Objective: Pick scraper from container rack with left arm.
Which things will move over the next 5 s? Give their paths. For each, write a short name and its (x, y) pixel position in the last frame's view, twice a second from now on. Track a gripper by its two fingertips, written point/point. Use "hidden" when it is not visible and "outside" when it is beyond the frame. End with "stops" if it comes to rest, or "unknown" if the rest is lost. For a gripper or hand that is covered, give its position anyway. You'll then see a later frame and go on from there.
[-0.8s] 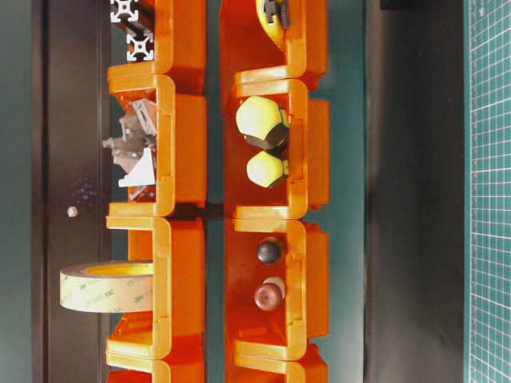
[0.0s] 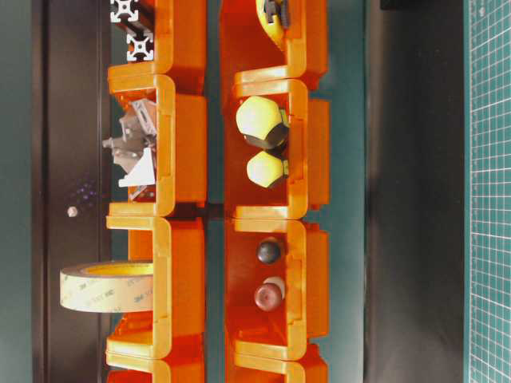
scraper with wooden handle: hidden hidden hidden hidden hidden hidden hidden hidden (241, 307) (329, 167) (397, 158)
black robot gripper: outside outside outside outside outside outside outside outside outside (258, 182)/(286, 199) (337, 164)/(365, 181)

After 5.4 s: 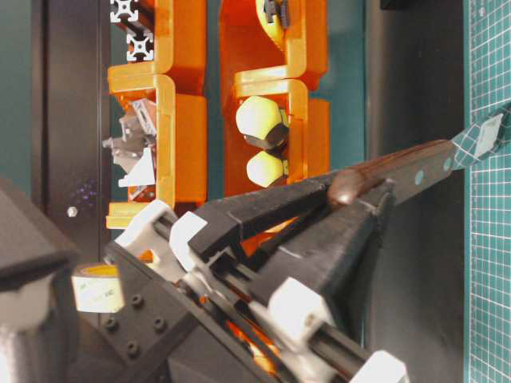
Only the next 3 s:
scraper with wooden handle: (418, 164) (459, 208) (501, 150) (502, 147) stops
black robot gripper: (359, 171)/(389, 188) (389, 241)/(489, 257) outside outside outside outside outside

